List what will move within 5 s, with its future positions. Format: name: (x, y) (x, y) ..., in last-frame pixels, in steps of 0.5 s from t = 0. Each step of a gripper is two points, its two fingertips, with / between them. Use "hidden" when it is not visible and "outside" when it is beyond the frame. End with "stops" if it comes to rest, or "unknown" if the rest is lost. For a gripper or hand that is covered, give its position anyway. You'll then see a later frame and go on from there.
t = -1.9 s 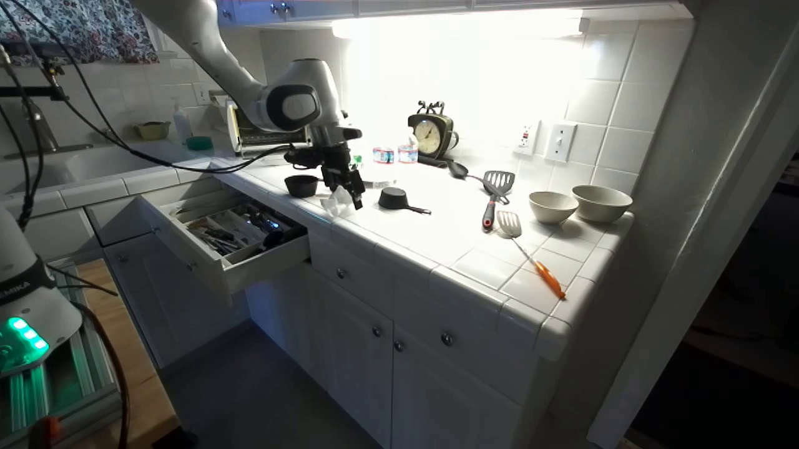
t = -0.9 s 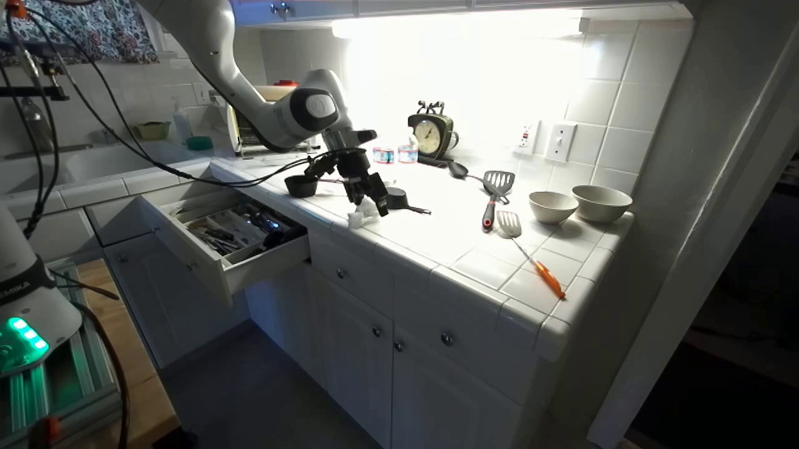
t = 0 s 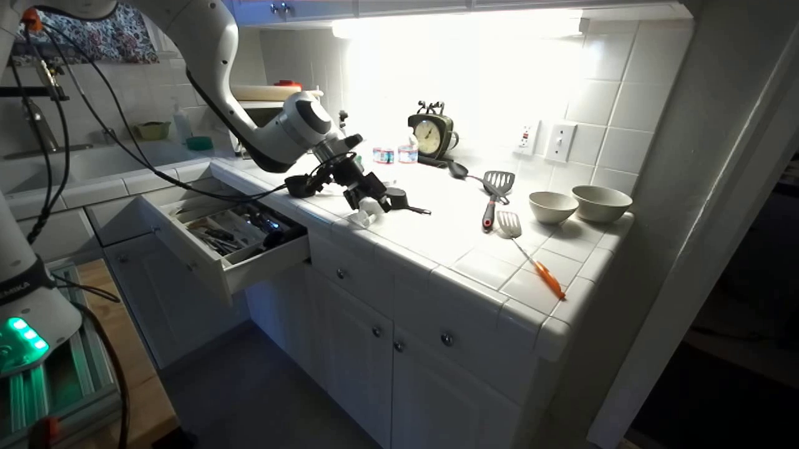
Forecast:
crumpled white tissue: (366, 212) (356, 209) (346, 205) (341, 195) (333, 181) (331, 181) (350, 185) (358, 189) (356, 188) (353, 187) (341, 186)
gripper: (388, 210)/(373, 218) (374, 219)/(360, 220) (367, 219)/(355, 211) (360, 208)/(351, 194) (352, 197)/(341, 178) (351, 196)/(332, 178) (373, 194)/(350, 186) (376, 193)/(365, 191) (374, 193)/(368, 192) (374, 195)/(356, 191) (362, 197)/(342, 190)

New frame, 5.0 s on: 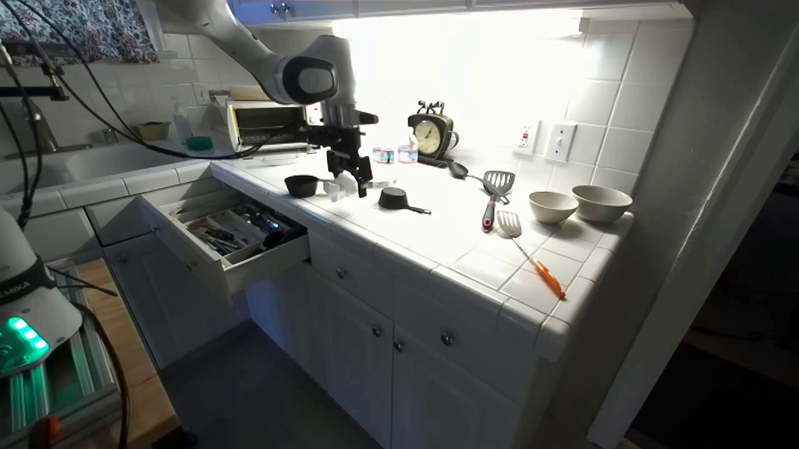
crumpled white tissue: (341, 186) (319, 193) (313, 207) (324, 213) (335, 213) (345, 206) (355, 199) (361, 193) (362, 188) (358, 183) (348, 174)
gripper: (362, 197)/(342, 190) (339, 206)/(322, 199) (332, 220)/(314, 213) (346, 230)/(330, 224) (352, 226)/(340, 220) (361, 222)/(352, 214) (372, 215)/(363, 204) (384, 207)/(372, 196) (388, 198)/(373, 187) (393, 195)/(372, 188) (382, 186)/(360, 178)

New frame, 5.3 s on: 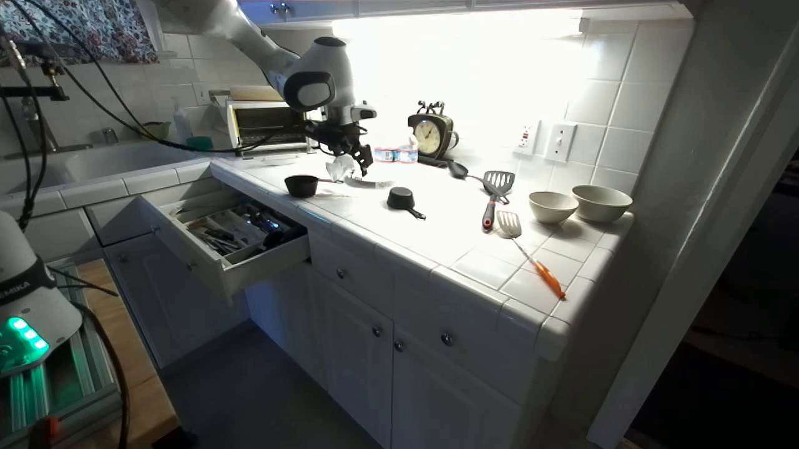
crumpled white tissue: (341, 168) (326, 171) (320, 178) (318, 178) (316, 172) (308, 170) (301, 176) stops
gripper: (364, 176)/(343, 166) (349, 180)/(328, 170) (342, 188)/(321, 178) (341, 188)/(320, 178) (338, 179)/(317, 170) (330, 176)/(309, 166) (320, 189)/(297, 180) (316, 190)/(294, 181) (315, 195)/(296, 185) (318, 197)/(300, 187) (326, 194)/(309, 184)

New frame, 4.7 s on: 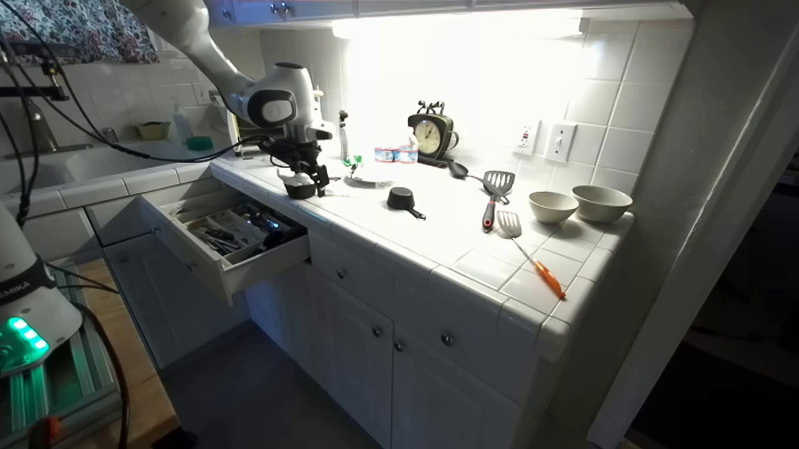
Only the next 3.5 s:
gripper: (321, 196)/(304, 186) (329, 191)/(312, 182) (331, 187)/(315, 177) (330, 183)/(315, 171) (329, 182)/(314, 169) (329, 167)/(314, 153) (341, 156)/(323, 146) (343, 150)/(322, 142)

